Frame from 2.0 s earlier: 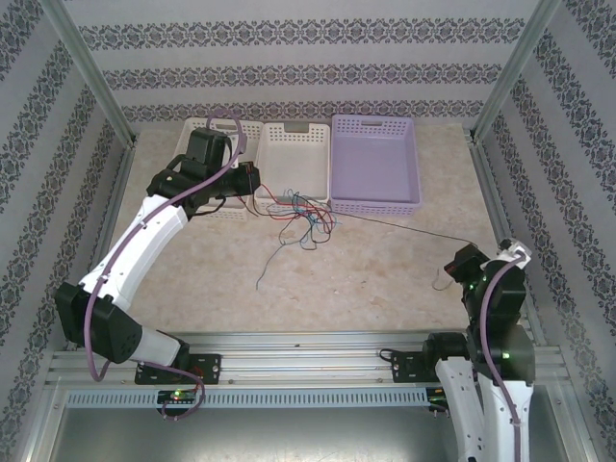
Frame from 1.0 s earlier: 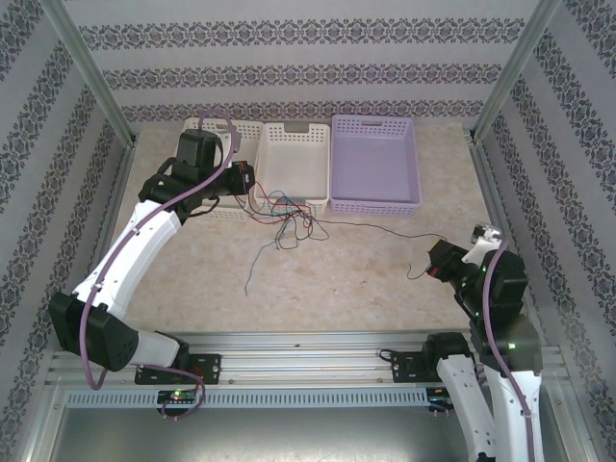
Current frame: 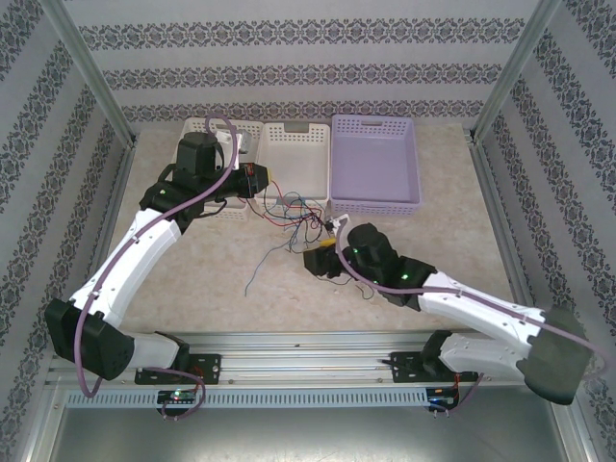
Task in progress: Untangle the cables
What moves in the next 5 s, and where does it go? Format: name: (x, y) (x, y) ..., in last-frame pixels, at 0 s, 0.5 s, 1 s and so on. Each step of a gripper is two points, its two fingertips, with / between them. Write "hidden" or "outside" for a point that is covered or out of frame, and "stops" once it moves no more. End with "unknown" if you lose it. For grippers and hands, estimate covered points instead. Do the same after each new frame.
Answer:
red cable: (283, 212) (283, 212) (283, 212) (293, 213) (311, 214) (328, 215) (324, 218) (306, 221) (295, 225) (298, 229) (303, 229)
black cable: (285, 213) (285, 212) (285, 212) (293, 213) (307, 214) (322, 215) (316, 216) (298, 217) (287, 220) (292, 225) (301, 226)
black cable: (327, 252) (327, 254) (326, 254) (331, 255) (338, 257) (345, 258) (342, 259) (333, 259) (328, 259) (329, 260) (333, 262)
blue cable: (286, 229) (286, 229) (286, 229) (293, 231) (304, 235) (316, 239) (314, 238) (304, 234) (296, 233) (292, 240) (293, 242)
robot's left gripper: (269, 174)/(269, 174) (269, 174)/(270, 174) (269, 174)/(270, 174) (270, 174)/(270, 174) (261, 171)/(262, 171) (272, 189)/(273, 189) (254, 186)/(255, 186) (264, 182)/(264, 182) (274, 187)/(275, 187) (283, 193)/(284, 193) (279, 191)/(294, 193)
robot's right gripper: (305, 252)/(320, 244) (291, 239)/(305, 232) (295, 244)/(311, 238) (298, 234)/(308, 231) (329, 234)/(329, 234) (374, 232)/(374, 232) (369, 243)/(377, 243) (325, 255)/(341, 249) (293, 232)/(310, 219) (291, 212)/(304, 203) (309, 207)/(309, 207)

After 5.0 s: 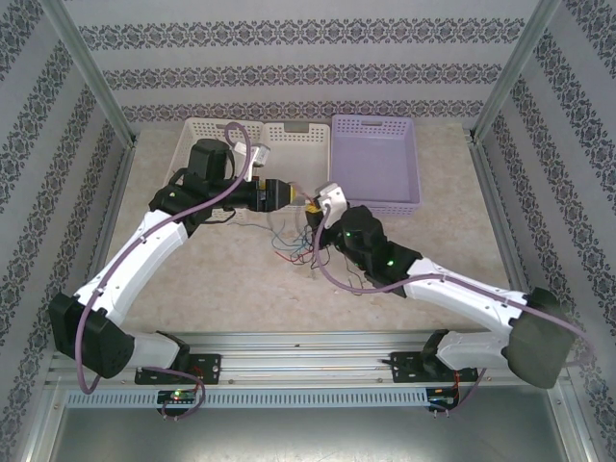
red cable: (303, 229) (314, 226) (315, 229) (333, 224) (358, 229) (385, 239) (403, 247) (387, 249) (371, 255) (366, 260) (366, 261)
black cable: (301, 226) (312, 228) (313, 231) (312, 223) (259, 217) (208, 202) (178, 179) (215, 137) (271, 130) (300, 151) (306, 153)
black cable: (333, 262) (334, 262) (336, 263) (339, 262) (343, 259) (357, 259) (368, 261) (360, 264) (352, 267) (350, 271) (350, 272)
blue cable: (293, 242) (300, 242) (303, 244) (314, 245) (317, 247) (345, 255) (372, 264) (365, 269) (357, 274) (353, 280) (353, 281)
robot's left gripper: (279, 191)/(294, 193) (306, 212)/(321, 223) (303, 226)/(321, 236) (299, 228)/(299, 228) (219, 214)/(219, 214) (178, 220)/(178, 220) (171, 196)/(171, 196) (210, 133)/(210, 133) (264, 112)/(264, 112) (287, 147)/(287, 147) (287, 159)/(296, 158)
robot's right gripper: (309, 206)/(309, 206) (318, 206)/(318, 206) (320, 204)/(320, 204) (339, 202)/(339, 202) (410, 216)/(411, 216) (452, 235)/(452, 235) (441, 237)/(441, 237) (421, 230)/(421, 230) (400, 232)/(400, 232) stops

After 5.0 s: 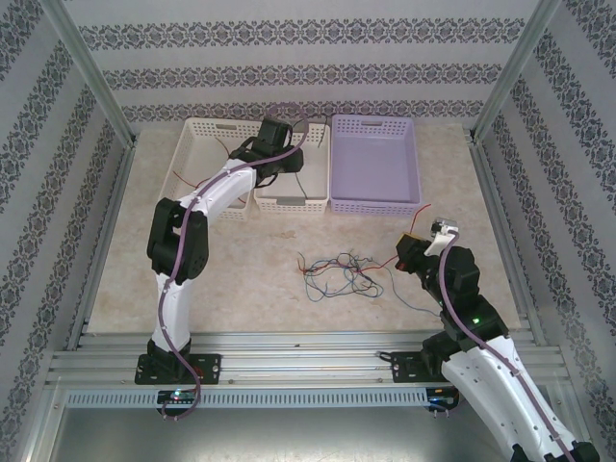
red cable: (366, 261) (368, 259) (365, 259) (362, 258) (360, 258) (358, 260) (355, 260) (352, 261) stops
robot's left gripper: (287, 159)/(296, 158) (281, 176)/(294, 175) (281, 160)/(301, 158) (305, 145)/(325, 143) (308, 150)/(328, 150) (308, 150)/(326, 150) (291, 161)/(310, 160) (294, 159)/(311, 160) (301, 159)/(318, 162) (305, 164)/(310, 165) (305, 169)/(305, 169)
robot's right gripper: (401, 235)/(401, 235) (403, 228)/(404, 228) (400, 229)/(400, 229) (396, 229)/(396, 229) (391, 230)/(391, 230) (387, 229)/(388, 229) (384, 231)/(384, 231) (381, 231)/(381, 231) (380, 230)/(380, 230) stops

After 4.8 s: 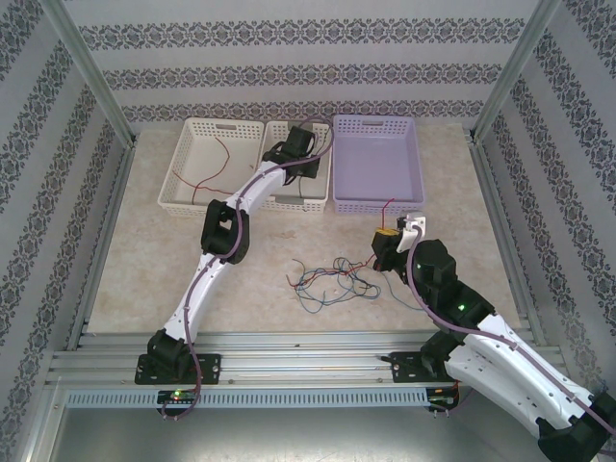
red cable: (347, 262) (347, 262) (347, 261) (345, 261) (342, 262) (341, 263) (340, 264) (338, 265) (335, 267) (335, 261) (336, 252)
black cable: (302, 161) (304, 147) (297, 123) (289, 123) (288, 148) (293, 171) (293, 157) (284, 162) (280, 165) (277, 162) (273, 159)
robot's left gripper: (308, 165)/(308, 165) (305, 143)/(305, 143) (294, 124)/(294, 124) (276, 90)/(276, 90) (282, 131)/(282, 131) (289, 165)/(289, 165) (286, 144)/(286, 144) (278, 154)/(278, 154) (273, 156)/(273, 156) (266, 161)/(285, 158) (277, 154)/(301, 150)
robot's right gripper: (376, 231)/(376, 231) (375, 229)/(375, 229) (375, 227)/(375, 227) (371, 229)/(371, 229) (368, 230)/(369, 230) (367, 232)/(367, 232) (366, 234)/(367, 234) (365, 235)/(365, 235) (363, 237)/(363, 237) (358, 237)/(358, 237) (358, 212)/(358, 212)

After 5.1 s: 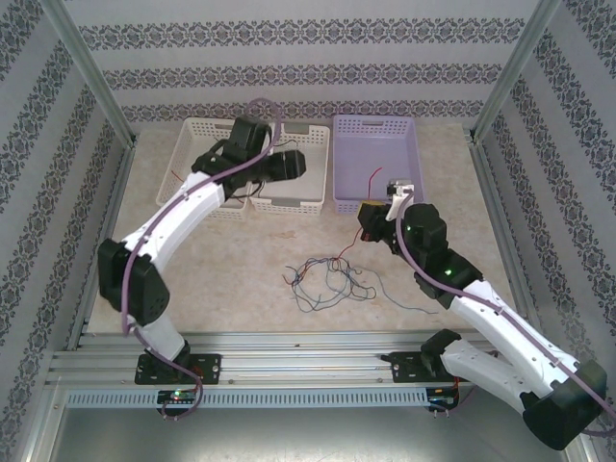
red cable: (336, 250) (332, 250) (331, 253) (329, 253) (331, 250) (348, 234) (364, 218) (382, 223) (411, 239) stops
black cable: (334, 276) (326, 277) (326, 278) (326, 279) (321, 275) (298, 249) (275, 223) (252, 226) (231, 225) (214, 217) (197, 209)
blue cable: (344, 286) (336, 288) (336, 290) (335, 291) (333, 287) (321, 258) (309, 230) (295, 231) (326, 259) (314, 262) (301, 266)
robot's left gripper: (277, 168)/(301, 165) (279, 244)/(297, 244) (296, 265)/(310, 268) (302, 273)/(311, 275) (311, 276)/(311, 276) (293, 261)/(293, 261) (224, 213)/(224, 213) (161, 204)/(161, 204) (119, 201)/(119, 201) (85, 173)/(85, 173) (43, 150)/(43, 150)
robot's right gripper: (360, 204)/(361, 204) (351, 205)/(351, 205) (348, 206)/(349, 206) (348, 205)/(348, 205) (344, 205)/(344, 205) (375, 187)/(376, 187) (420, 201)/(420, 201) (447, 211)/(447, 211) (463, 226)/(463, 226) (459, 234)/(459, 234) (458, 238)/(458, 238)

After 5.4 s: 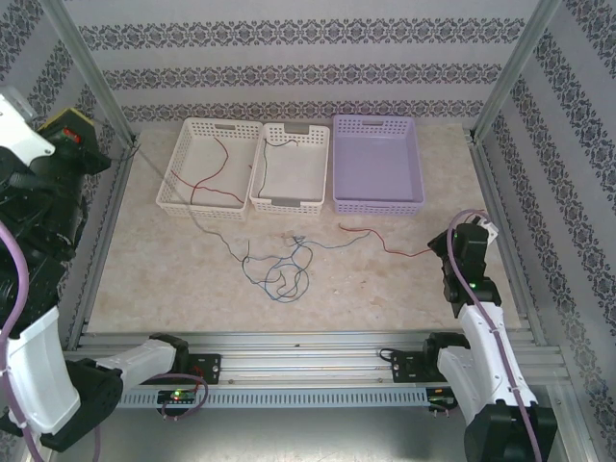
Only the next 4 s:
red cable: (412, 243) (364, 220) (316, 197) (276, 177) (248, 166) (226, 171) (213, 181) (213, 186) (214, 187)
black cable: (183, 202) (198, 216) (213, 230) (216, 246) (213, 258) stops
robot's left gripper: (75, 111)/(75, 111) (149, 109)/(149, 109) (166, 155)/(166, 155) (167, 204)/(167, 204) (177, 226)/(177, 226) stops
robot's right gripper: (449, 234)/(449, 234) (368, 221)/(368, 221) (361, 163)/(362, 163) (306, 124)/(307, 124) (263, 102)/(264, 102) (253, 123)/(253, 123) (228, 152)/(228, 152) (235, 171)/(235, 171) (232, 179)/(239, 175)

